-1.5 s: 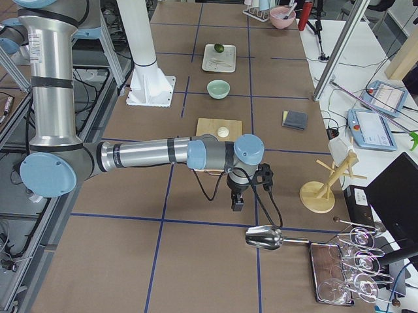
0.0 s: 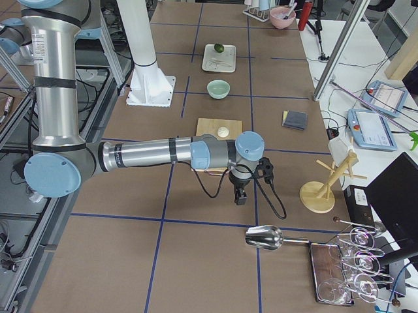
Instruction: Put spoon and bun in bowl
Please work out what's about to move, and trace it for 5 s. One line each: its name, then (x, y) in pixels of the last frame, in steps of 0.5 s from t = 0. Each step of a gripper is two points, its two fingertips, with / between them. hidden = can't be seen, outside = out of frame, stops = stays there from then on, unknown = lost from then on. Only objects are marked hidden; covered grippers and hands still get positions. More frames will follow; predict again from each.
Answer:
white spoon: (220, 63) (220, 63) (220, 63) (220, 63) (220, 63) (220, 63) (220, 63) (221, 65) (225, 73) (225, 81) (225, 87)
robot's left gripper: outside (245, 3)/(238, 7) (240, 33)/(235, 36) (237, 49)/(233, 54) (231, 57)/(227, 62) (228, 60)/(224, 64) (226, 62)/(225, 64) (228, 63)/(228, 64) (234, 69)/(234, 70) (231, 80)/(231, 81) (232, 83)/(232, 84)
robot's right gripper: (233, 181)/(236, 202) (232, 173)/(237, 193) (232, 171)/(238, 190) stops

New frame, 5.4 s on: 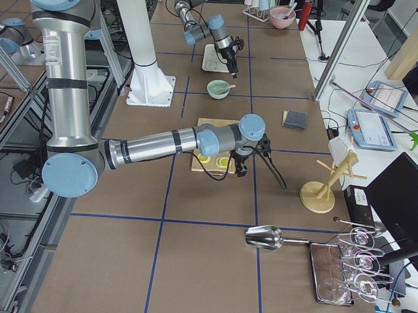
white bun: hidden hidden hidden (223, 132) (223, 127) (225, 116) (223, 102) (218, 84) (218, 81) (219, 82) (217, 84)
robot's left gripper: (236, 74)/(235, 79) (243, 54)/(240, 60) (243, 51)/(240, 56) (243, 51)/(240, 57) (243, 51)/(240, 57) (243, 50)/(240, 56) (241, 46)/(238, 52) stops
robot's right gripper: (232, 156)/(237, 176) (229, 127)/(231, 143) (225, 118)/(226, 132) (223, 124)/(223, 137) (222, 127)/(222, 138) (223, 125)/(223, 129) (221, 95)/(221, 97) (215, 81)/(215, 82) (216, 79)/(216, 81) stops

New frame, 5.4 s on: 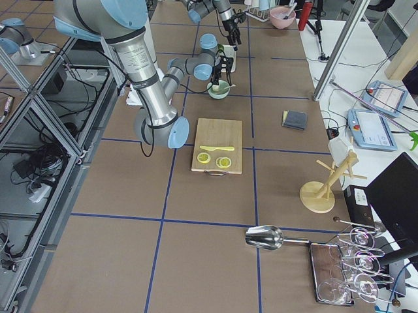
robot's left gripper: (240, 44)/(237, 50) (243, 36)/(240, 42) (247, 16)/(242, 21) (245, 4)/(241, 9) (243, 1)/(239, 6) (239, 2)/(237, 7) outside outside stops
robot's right gripper: (219, 78)/(217, 85) (221, 76)/(218, 86) (234, 99)/(233, 114) (235, 136)/(237, 154) (231, 174)/(235, 194) (230, 182)/(234, 204) (231, 182)/(235, 204) (232, 182)/(236, 204) (232, 180)/(237, 202) (231, 175)/(235, 197) (228, 181)/(234, 202)

